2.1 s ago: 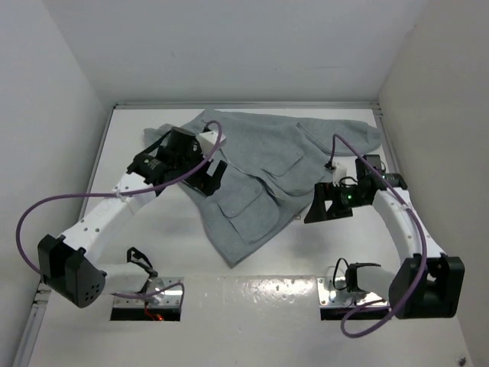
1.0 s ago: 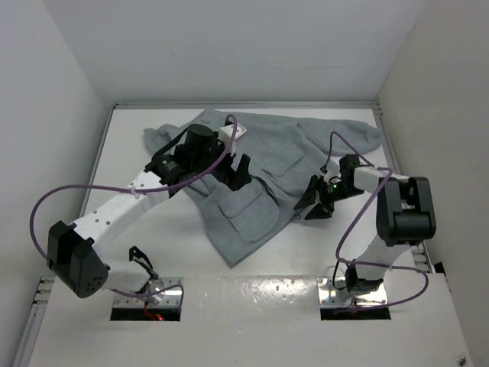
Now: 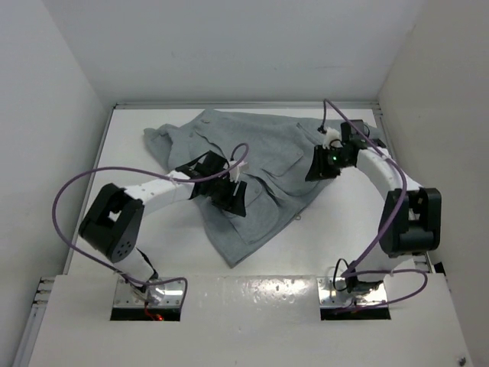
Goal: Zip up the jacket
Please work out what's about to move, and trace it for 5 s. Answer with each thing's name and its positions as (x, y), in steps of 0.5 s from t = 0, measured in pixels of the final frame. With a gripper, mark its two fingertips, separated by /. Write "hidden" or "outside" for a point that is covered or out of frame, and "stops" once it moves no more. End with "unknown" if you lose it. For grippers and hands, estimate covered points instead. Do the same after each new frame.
robot's left gripper: (234, 210)/(245, 214) (230, 212)/(238, 214) (198, 190)/(206, 189) (231, 180)/(247, 191) (224, 181)/(241, 190) (223, 192)/(241, 198) (250, 197)/(263, 194) (258, 192)/(269, 186) (256, 197)/(267, 191) (264, 189)/(270, 183) (262, 192)/(262, 192)
robot's right gripper: (306, 180)/(309, 180) (300, 189)/(301, 189) (292, 208)/(293, 208) (279, 203)/(289, 199) (274, 216)/(285, 210) (280, 205)/(280, 204) (284, 193)/(284, 193) (278, 194)/(278, 194) (274, 193)/(275, 193) (273, 193)/(273, 193) (281, 192)/(281, 192)

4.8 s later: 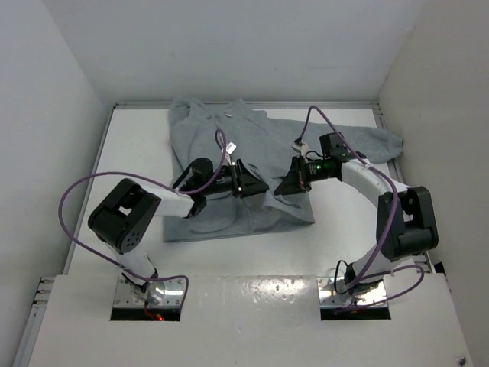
gray zip-up jacket: (251, 167) (251, 167) (251, 167) (248, 170) (246, 174) stops
robot's left gripper: (265, 189)/(268, 186) (258, 186)/(263, 187) (239, 195)/(247, 205) (237, 210)/(242, 226) (245, 200)/(249, 214) (252, 199)/(254, 212) (254, 201)/(254, 202) (249, 187)/(249, 188) (253, 218)/(262, 232) (250, 206)/(262, 217) (256, 198)/(257, 199)

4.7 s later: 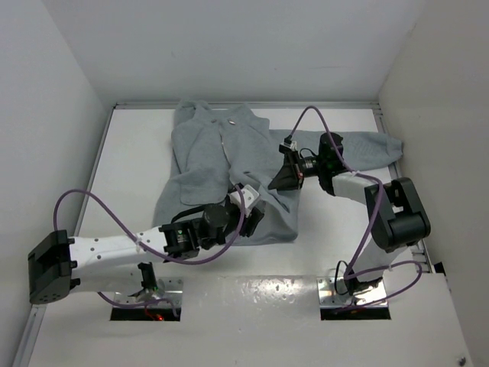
robot's left gripper: (251, 201)/(264, 213) (253, 195)/(253, 195) (258, 215)/(258, 216) (258, 217)/(258, 217) (261, 214)/(261, 214) (266, 225)/(266, 225) (277, 230)/(277, 231) (278, 232)/(278, 232) (273, 236)/(273, 236) (273, 239)/(272, 239) (277, 239)/(271, 241)
robot's right gripper: (269, 187)/(269, 188) (269, 189)/(269, 191) (277, 159)/(275, 173) (282, 181)/(280, 200) (291, 201)/(305, 209) (283, 221)/(302, 227) (274, 216)/(294, 221) (265, 219)/(286, 221) (265, 224)/(282, 224) (265, 228)/(280, 227) (272, 229)/(272, 229)

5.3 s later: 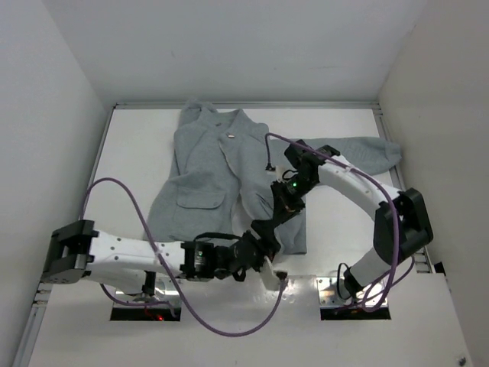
robot's left gripper: (273, 220)/(267, 237) (226, 180)/(244, 195) (232, 210)/(241, 212) (237, 194)/(241, 191) (246, 187)/(248, 184) (256, 202)/(256, 202) (260, 198)/(260, 198) (269, 201)/(269, 201) (278, 210)/(278, 210) stops
robot's right gripper: (274, 226)/(275, 226) (265, 216)/(265, 216) (257, 188)/(257, 189) (256, 188)/(256, 189) (254, 194)/(253, 194) (263, 184)/(261, 185) (278, 214)/(283, 209) (276, 215)/(286, 210) (272, 220)/(277, 217) stops

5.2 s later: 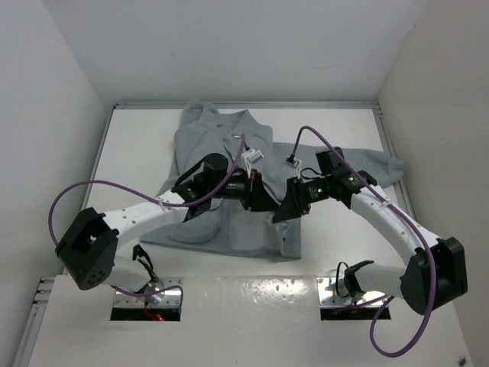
robot's left gripper: (277, 204)/(280, 206) (252, 195)/(259, 201) (226, 226)/(233, 232) (219, 231)/(224, 234) (213, 239)/(222, 243) (208, 241)/(221, 246) (224, 231)/(224, 231) (211, 200)/(211, 200) (213, 206)/(213, 206) (224, 231)/(224, 231) (231, 228)/(236, 238)
robot's right gripper: (273, 219)/(274, 218) (278, 221)/(278, 221) (278, 219)/(278, 219) (279, 217)/(279, 217) stops

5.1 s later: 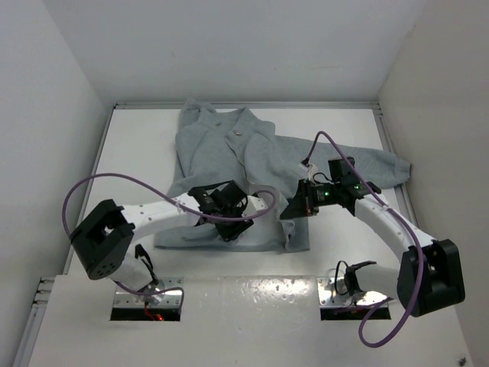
robot's left gripper: (231, 229)/(236, 239) (228, 229)/(233, 238) (225, 227)/(230, 236) (229, 228)/(229, 228) (223, 199)/(223, 199) (222, 224)/(222, 224) (233, 233)/(234, 238) (229, 219)/(235, 234) (219, 221)/(228, 233) (224, 226)/(235, 239) (222, 229)/(234, 243)

